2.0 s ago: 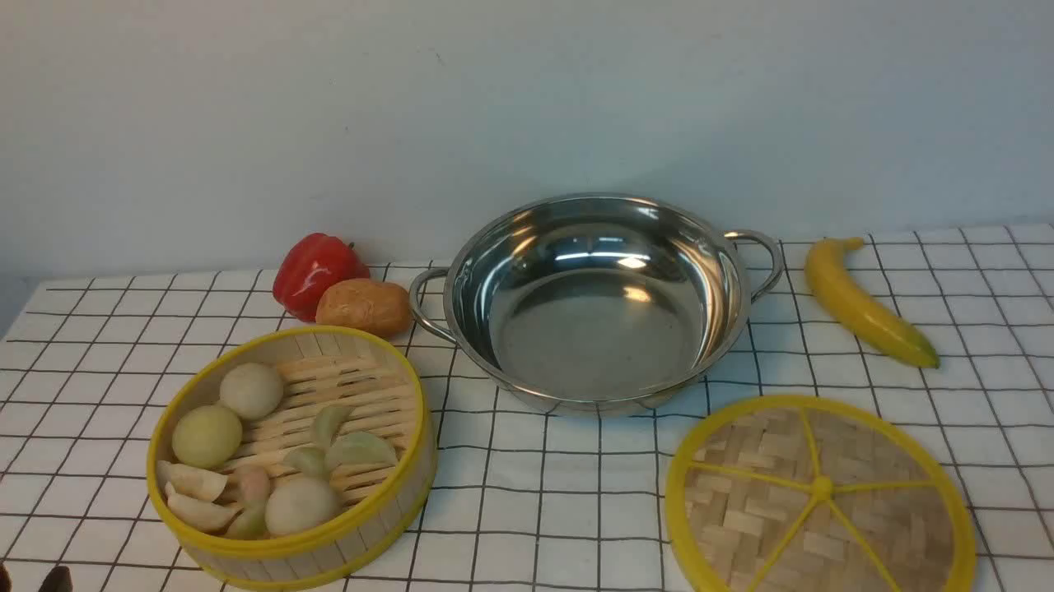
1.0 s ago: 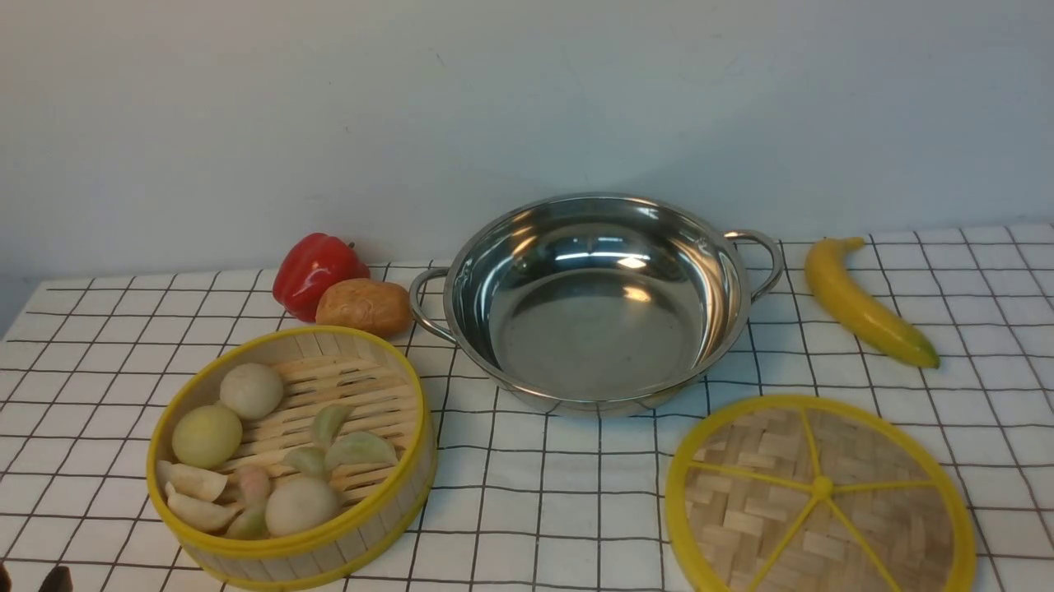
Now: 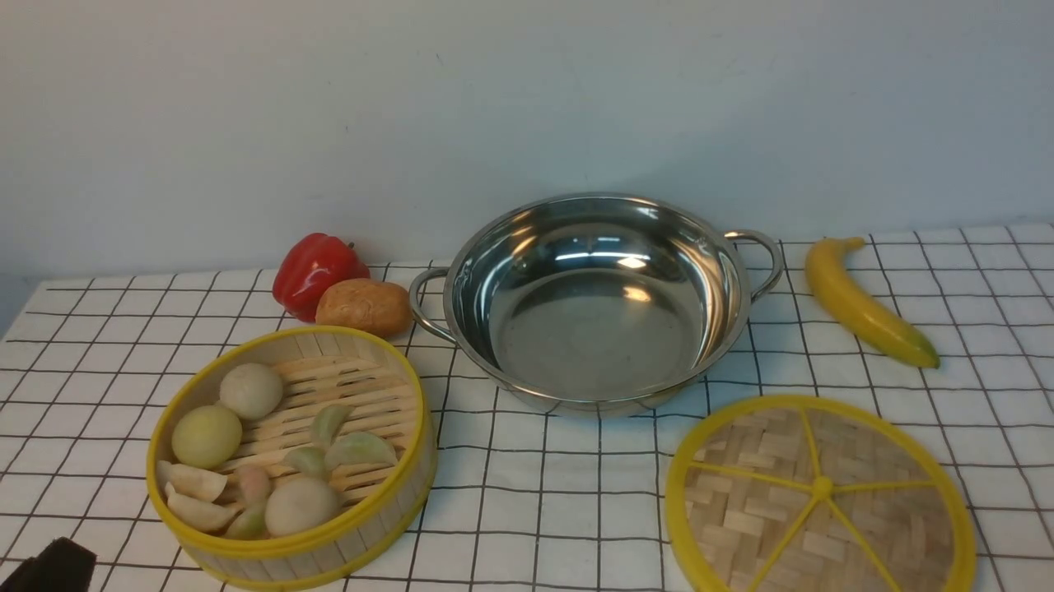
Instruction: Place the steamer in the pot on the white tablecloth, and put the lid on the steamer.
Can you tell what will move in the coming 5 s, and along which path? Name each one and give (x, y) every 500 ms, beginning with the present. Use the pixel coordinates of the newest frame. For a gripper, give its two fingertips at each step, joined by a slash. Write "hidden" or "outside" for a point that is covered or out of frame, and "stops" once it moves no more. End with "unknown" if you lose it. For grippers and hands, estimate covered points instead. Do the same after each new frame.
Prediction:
bamboo steamer with dumplings: (292, 457) (292, 457) (292, 457) (292, 457) (292, 457) (292, 457) (292, 457) (292, 457) (275, 454) (254, 423) (370, 323)
robot's left gripper: (62, 573)/(90, 559) outside (8, 321)/(55, 311) (34, 354)/(73, 353) (126, 409)/(157, 407) (137, 430)/(167, 428) (135, 428)/(163, 426) (156, 442)/(183, 440) (165, 440)/(173, 439) (111, 408)/(119, 407) (247, 258)/(255, 258)

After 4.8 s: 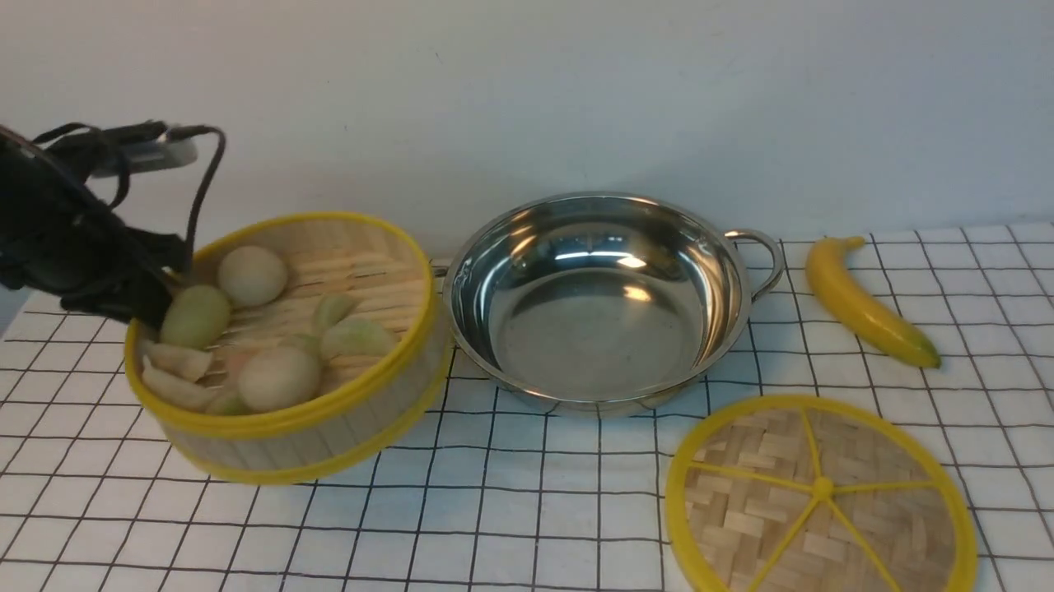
bamboo steamer with dumplings: (290, 347) (491, 287) (577, 266) (589, 285) (595, 299) stops
robot's left gripper: (156, 326)/(164, 325) (395, 210)/(403, 211) (475, 218)/(482, 219) (483, 235)/(490, 236) (491, 259)/(498, 260) (484, 253)/(515, 257) (413, 197)/(455, 210) (393, 27)/(402, 29) outside outside (51, 329)/(52, 330)
robot's right gripper: outside outside outside outside outside outside (1013, 427)/(1049, 430) (850, 414)/(870, 421) (825, 274)/(835, 284) (637, 343)/(652, 340) (772, 373)/(804, 367)

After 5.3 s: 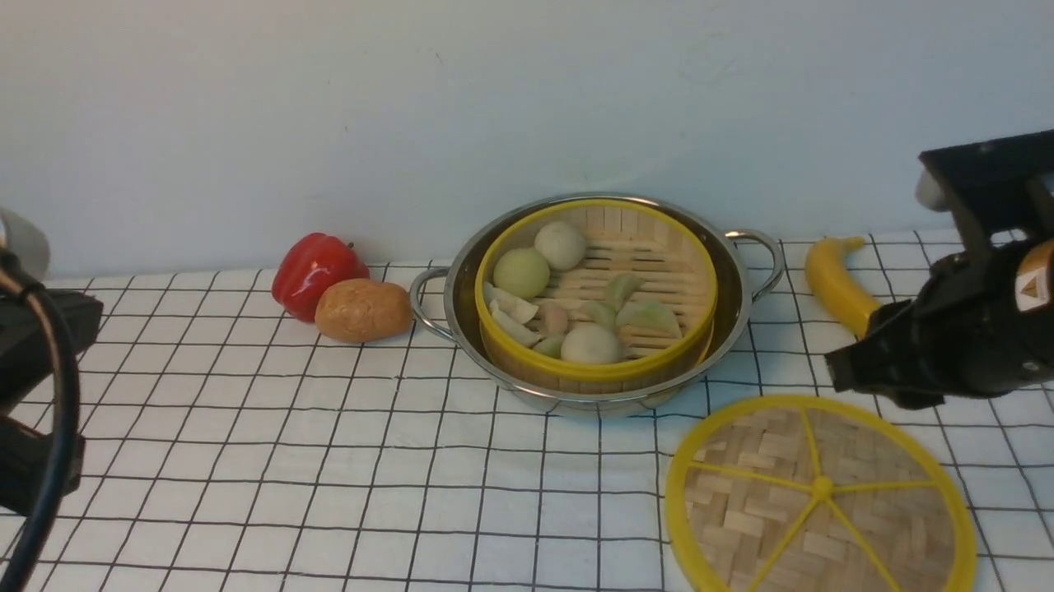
yellow-rimmed woven lid: (820, 503) (820, 503) (820, 503) (820, 503) (819, 498) (775, 434) (616, 257) (605, 265) (608, 266) (601, 278) (599, 281)
robot's right gripper: (873, 366)/(911, 359) (832, 479)/(867, 466) (833, 454)/(867, 443) (806, 474)/(838, 463) (813, 492)/(837, 484) (785, 384)/(806, 377) (613, 214)/(631, 210) (611, 233)/(628, 228) (611, 232)/(628, 227) (600, 245)/(616, 240) (595, 250)/(610, 245)

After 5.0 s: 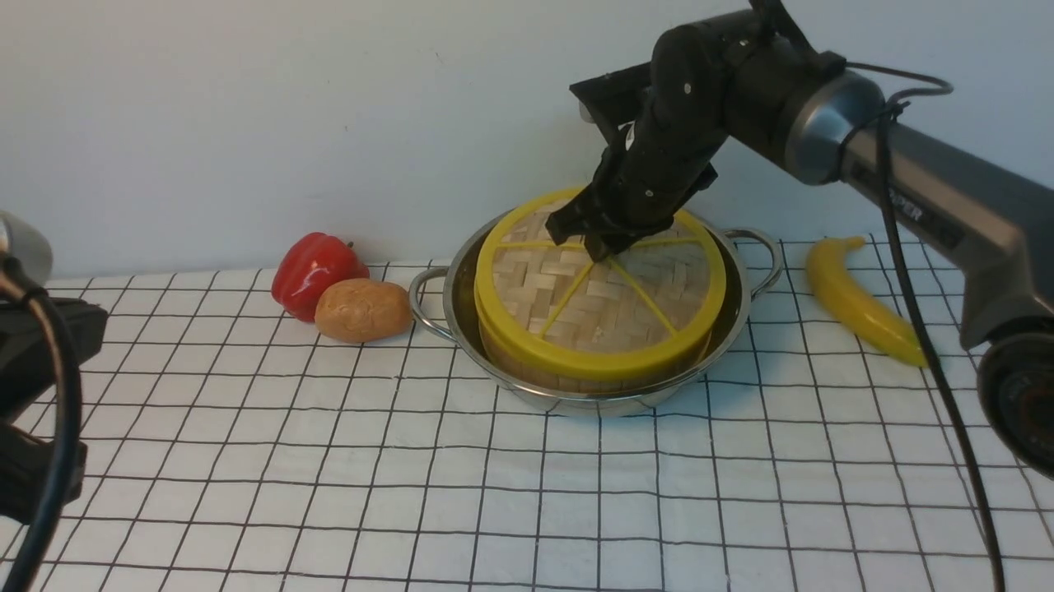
bamboo steamer with dumplings: (596, 303) (593, 303) (593, 303) (593, 303) (590, 303) (586, 303) (583, 303) (580, 303) (578, 303) stops
yellow-rimmed woven lid: (599, 281) (598, 281) (598, 281) (597, 280) (594, 280) (589, 281) (585, 281) (581, 280) (578, 280) stops
steel pot with two handles: (596, 304) (593, 304) (593, 304) (593, 304) (591, 304) (587, 304) (584, 304) (582, 304) (579, 304) stops
robot's right gripper: (595, 251)/(611, 245) (591, 250)/(607, 245) (591, 250)/(607, 244) (593, 248)/(609, 242) (589, 244)/(605, 238) (581, 244)/(596, 238) (577, 239)/(592, 233) (571, 240)/(585, 235) (568, 242)/(583, 236) stops

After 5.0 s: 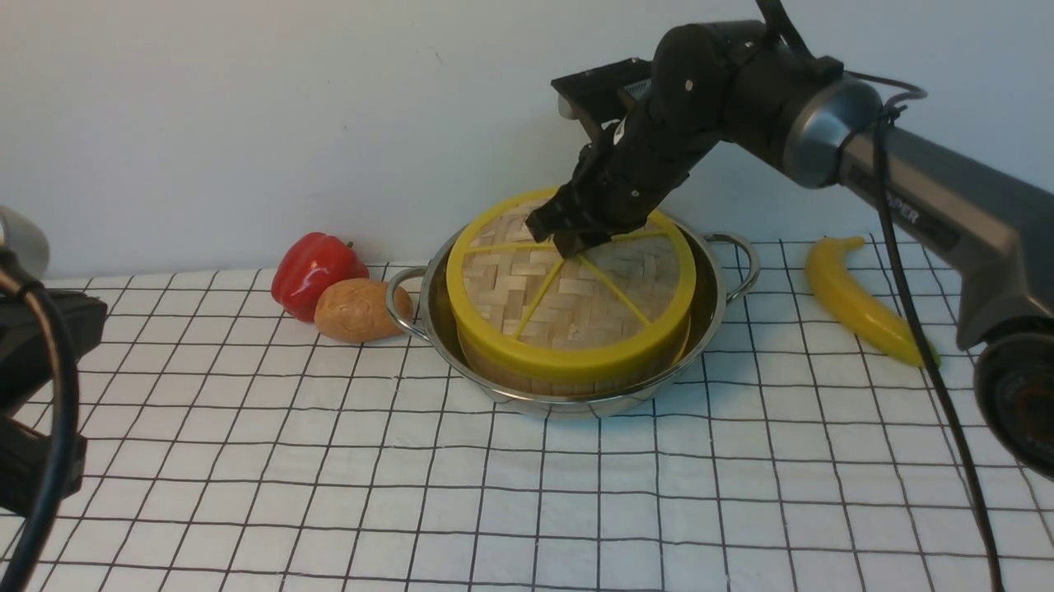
yellow-rimmed woven lid: (571, 280) (565, 278) (567, 280) (568, 281) (563, 280) (563, 280) (561, 280) (559, 280) (556, 276) (551, 263) (563, 263)
robot's right gripper: (562, 246)/(577, 240) (556, 242)/(571, 237) (561, 244)/(576, 238) (558, 250)/(573, 243) (557, 244)/(572, 236) (557, 241)/(571, 234) (553, 241)/(567, 234) (551, 241)/(565, 234) (551, 239)/(566, 232) (548, 229)/(563, 222) (561, 209)/(576, 202)

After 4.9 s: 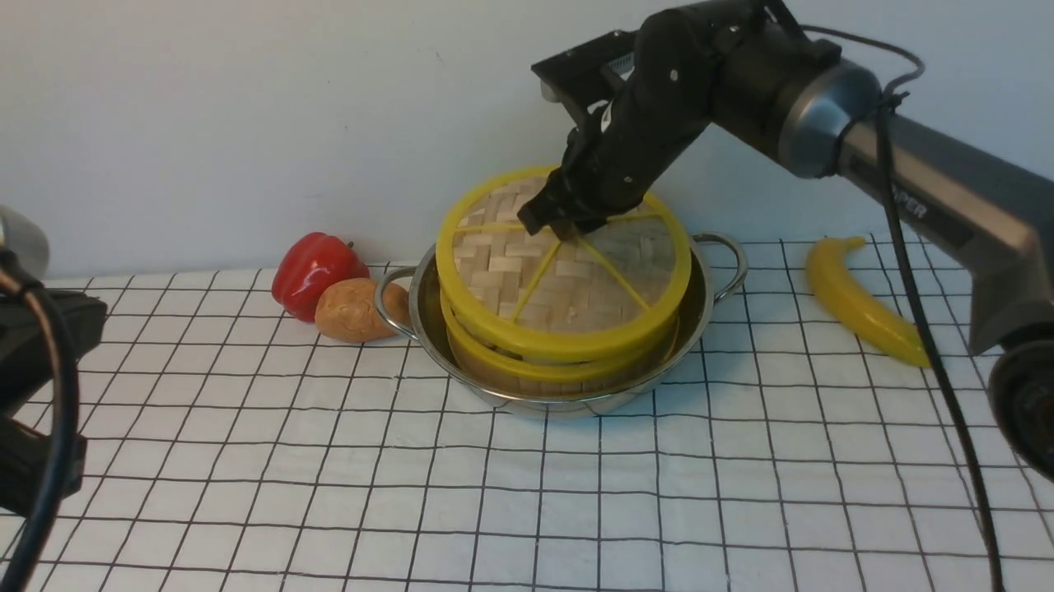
yellow-rimmed woven lid: (563, 263) (561, 264) (559, 265) (561, 275) (560, 279) stops
robot's right gripper: (561, 226)/(576, 219) (558, 206)/(573, 199) (557, 219)/(572, 212) (557, 237)/(571, 230) (555, 241)/(570, 234) (553, 240)/(568, 234) (553, 240)/(567, 233) (551, 241)/(566, 235) (546, 250)/(561, 244) (531, 251)/(564, 240) (550, 150)/(606, 130)

